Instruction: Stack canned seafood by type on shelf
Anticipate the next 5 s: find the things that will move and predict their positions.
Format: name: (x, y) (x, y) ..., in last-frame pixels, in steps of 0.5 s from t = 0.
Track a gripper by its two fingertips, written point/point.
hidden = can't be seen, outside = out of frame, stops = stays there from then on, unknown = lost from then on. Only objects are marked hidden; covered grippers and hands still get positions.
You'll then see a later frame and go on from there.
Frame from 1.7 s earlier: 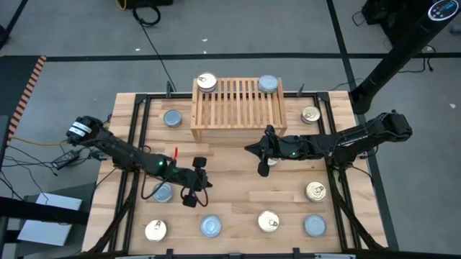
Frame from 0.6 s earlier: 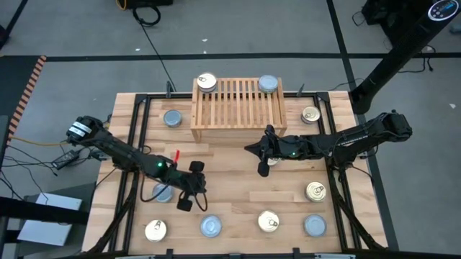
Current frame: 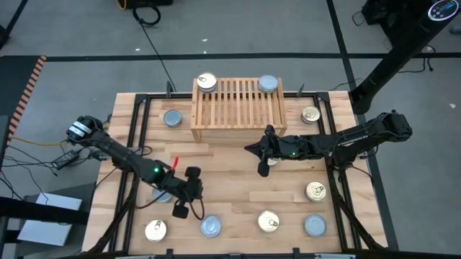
pink-labeled can with silver pull-tab lid: (272, 157) (272, 157) (272, 157) (272, 157) (262, 164) (253, 173) (252, 174) (252, 174) (251, 174) (249, 174) (247, 176)
robot's left gripper: (201, 198)/(201, 198) (223, 187)/(223, 187) (236, 182)/(236, 182) (235, 183)/(235, 183) (234, 181)/(234, 181) (235, 183)/(235, 187) (246, 181)/(244, 187) (247, 179)/(245, 184) (247, 178)/(246, 183) (245, 183)/(244, 183) (242, 184)/(242, 184)
robot's right gripper: (244, 149)/(245, 148) (244, 149)/(244, 148) (243, 145)/(243, 144) (265, 158)/(265, 158) (257, 170)/(257, 169) (250, 182)/(250, 182) (263, 184)/(263, 184) stops

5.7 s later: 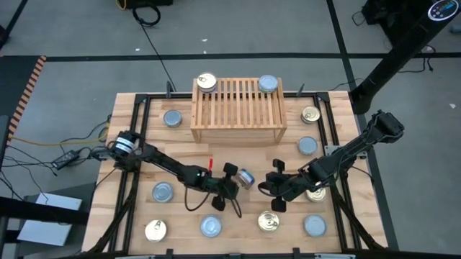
pink-labeled can with silver pull-tab lid: (245, 178) (244, 178) (244, 178) (245, 177) (244, 174) (242, 170) (233, 159) (223, 140) (219, 91) (217, 81) (211, 94)
robot's left gripper: (239, 187)/(239, 187) (238, 185)/(238, 186) (236, 173)/(236, 177) (228, 173)/(228, 174) (224, 176)/(224, 176) (224, 176)/(224, 176) (222, 177)/(222, 177) stops
robot's right gripper: (261, 188)/(261, 187) (257, 186)/(258, 183) (252, 187)/(255, 178) (244, 182)/(251, 168) (243, 181)/(250, 168) (245, 179)/(249, 171) (237, 178)/(239, 169) (224, 142)/(228, 133) (221, 91)/(225, 87) (221, 80)/(224, 76) (214, 93)/(218, 87)

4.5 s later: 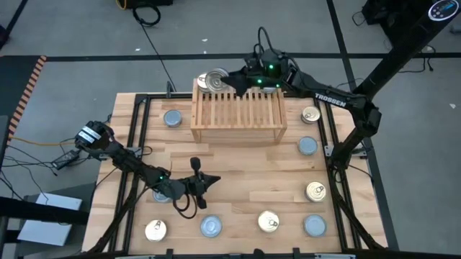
pink-labeled can with silver pull-tab lid: (217, 81) (211, 94) (196, 86) (200, 71) (202, 73) (203, 76) stops
robot's right gripper: (221, 80)/(224, 76) (214, 93)/(218, 87) (198, 85)/(202, 80) (203, 66)/(208, 66) (206, 67)/(211, 68) (205, 71)/(210, 73) (203, 71)/(209, 73) (202, 71)/(209, 73) (203, 69)/(210, 72) (208, 74)/(215, 75) (210, 75)/(215, 74)

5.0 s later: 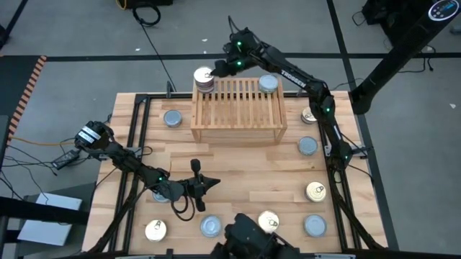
green-labeled can with blue-gray lid: (210, 226) (210, 226) (210, 226) (210, 226) (210, 226) (210, 226) (210, 226) (210, 226) (210, 226) (211, 222) (215, 208)
robot's left gripper: (220, 181)/(220, 181) (220, 181)/(220, 181) (220, 181)/(220, 181) (219, 181)/(219, 181) (219, 181)/(219, 182) (224, 191)/(224, 191) (218, 208)/(218, 209) (212, 212)/(212, 213) (213, 212)/(212, 216) (215, 207)/(214, 211) (216, 196)/(215, 198)
robot's right gripper: (210, 75)/(215, 74) (221, 84)/(221, 84) (224, 107)/(224, 107) (218, 134)/(218, 134) (225, 147)/(225, 147) (254, 167)/(254, 167) (264, 174)/(264, 174) (262, 169)/(262, 169) stops

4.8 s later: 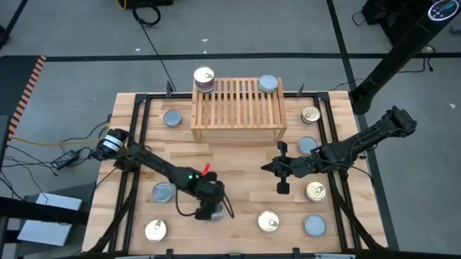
green-labeled can with blue-gray lid: (214, 211) (217, 204) (219, 200) (223, 199) stops
robot's left gripper: (215, 199)/(215, 203) (217, 192)/(217, 193) (219, 193)/(219, 194) (223, 192)/(223, 192) (221, 196)/(221, 196) (226, 192)/(226, 192) (228, 187)/(228, 187) (218, 189)/(218, 189) (213, 195)/(213, 195) stops
robot's right gripper: (261, 169)/(261, 168) (261, 169)/(261, 168) (261, 169)/(261, 168) (261, 169)/(261, 168) (260, 168)/(260, 167) (260, 168)/(260, 167) (260, 168)/(260, 167) (256, 171)/(256, 171) (238, 193)/(238, 193) (228, 201)/(227, 194) (228, 203)/(225, 189)

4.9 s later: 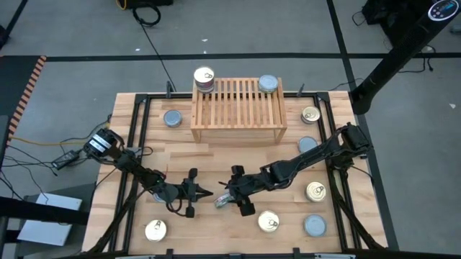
green-labeled can with blue-gray lid: (224, 200) (224, 200) (223, 199) (223, 199) (223, 198) (223, 197) (222, 196) (221, 196) (231, 172) (248, 128) (264, 83)
robot's right gripper: (228, 202)/(225, 189) (228, 205)/(225, 191) (227, 205)/(224, 194) (227, 203)/(224, 193) (226, 201)/(223, 189) (226, 202)/(223, 188) (226, 202)/(224, 192) (226, 199)/(223, 191) (230, 184)/(229, 177) (253, 120)/(255, 113) (266, 89)/(267, 82)

